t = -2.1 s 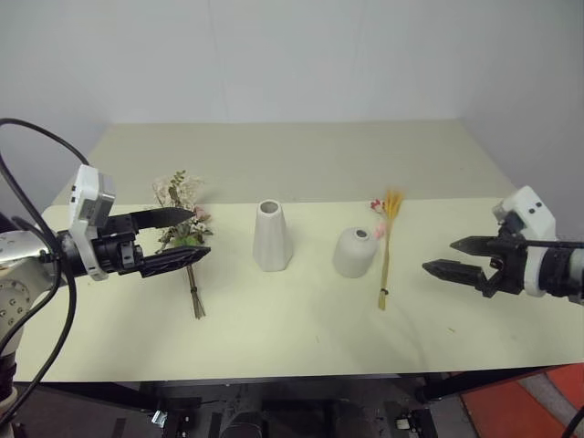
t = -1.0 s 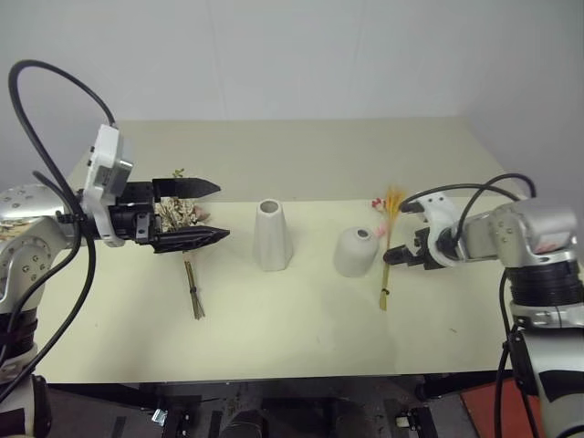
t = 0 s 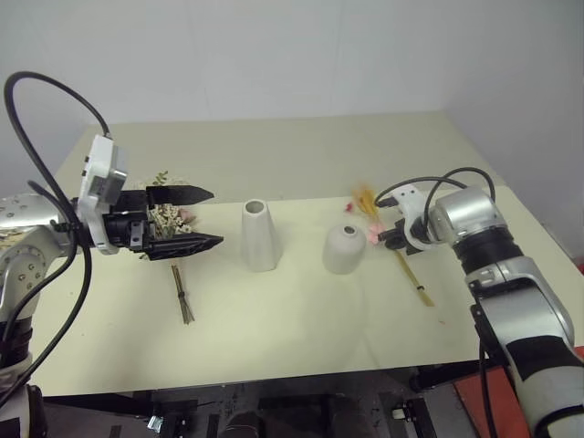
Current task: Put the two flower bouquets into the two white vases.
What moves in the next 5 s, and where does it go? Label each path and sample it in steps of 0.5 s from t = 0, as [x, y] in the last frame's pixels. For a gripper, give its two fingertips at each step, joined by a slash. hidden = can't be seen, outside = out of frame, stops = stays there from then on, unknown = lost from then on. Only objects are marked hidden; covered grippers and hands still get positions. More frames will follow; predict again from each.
yellow wheat bouquet: [389, 237] [414, 132] [403, 92] [376, 94] [374, 95] [374, 94] [374, 90] [372, 93] [374, 92] [377, 82] [379, 92]
left gripper: [214, 195]/[224, 238] [223, 197]/[230, 239] [227, 199]/[232, 240] [230, 200]/[234, 240] [230, 198]/[235, 239] [231, 197]/[236, 238] [231, 199]/[236, 239] stops
right gripper: [384, 235]/[378, 237] [408, 168]/[401, 168] [391, 136]/[384, 136] [364, 142]/[357, 142] [364, 142]/[356, 142] [364, 141]/[356, 141] [365, 137]/[358, 137] [362, 139]/[354, 139] [363, 140]/[355, 140] [364, 131]/[357, 131] [366, 139]/[358, 138]

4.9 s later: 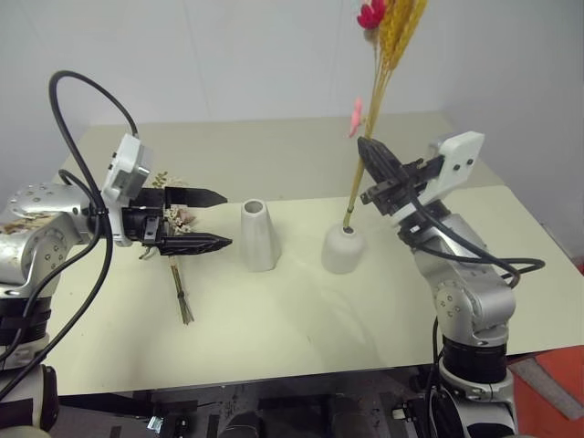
yellow wheat bouquet: [378, 90] [381, 98] [382, 98] [383, 98] [383, 100] [382, 104] [381, 109] [368, 120] [361, 116] [363, 129] [349, 161]
left gripper: [228, 201]/[233, 241] [226, 203]/[232, 243] [227, 204]/[232, 244] [227, 205]/[232, 245] [227, 206]/[232, 246] [227, 207]/[231, 247] [226, 207]/[231, 247] [226, 206]/[231, 246] [226, 206]/[232, 246] [226, 207]/[232, 246] [199, 203]/[215, 234]
right gripper: [365, 138]/[358, 137] [368, 145]/[360, 144] [369, 145]/[361, 143] [370, 144]/[362, 142] [369, 146]/[361, 145] [369, 149]/[361, 148] [368, 152]/[360, 151] [358, 162]/[351, 162] [353, 158]/[346, 157] [355, 170]/[347, 168] [394, 180]/[355, 196]

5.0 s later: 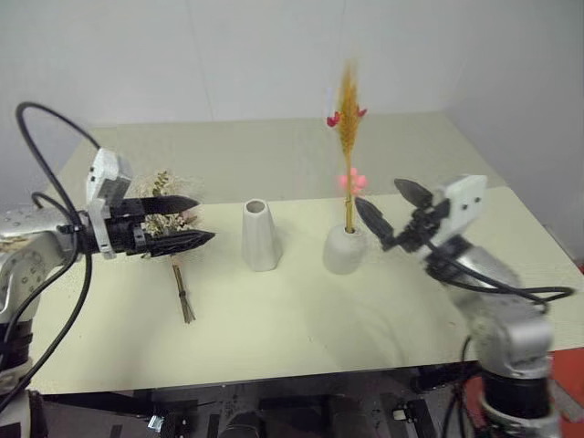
yellow wheat bouquet: [349, 161] [352, 162] [363, 164] stops
pink rose and white flower bouquet: [171, 238] [175, 238] [185, 235] [188, 232] [204, 204] [236, 144] [268, 85] [278, 81] [273, 105] [267, 141] [267, 142]
left gripper: [199, 203]/[215, 234] [190, 248]/[198, 259] [193, 268]/[200, 274] [188, 261]/[196, 264] [197, 236]/[202, 239] [234, 191]/[240, 194] [272, 145]/[277, 149] [282, 144]/[288, 148] [273, 166]/[281, 173] [247, 188]/[265, 207] [208, 214]/[227, 244]
right gripper: [394, 180]/[355, 196] [393, 193]/[375, 231] [393, 198]/[386, 245] [392, 199]/[384, 246] [396, 198]/[385, 243] [404, 197]/[389, 240] [412, 196]/[392, 237] [416, 200]/[394, 240] [417, 197]/[393, 238] [419, 195]/[395, 234] [420, 211]/[397, 245]

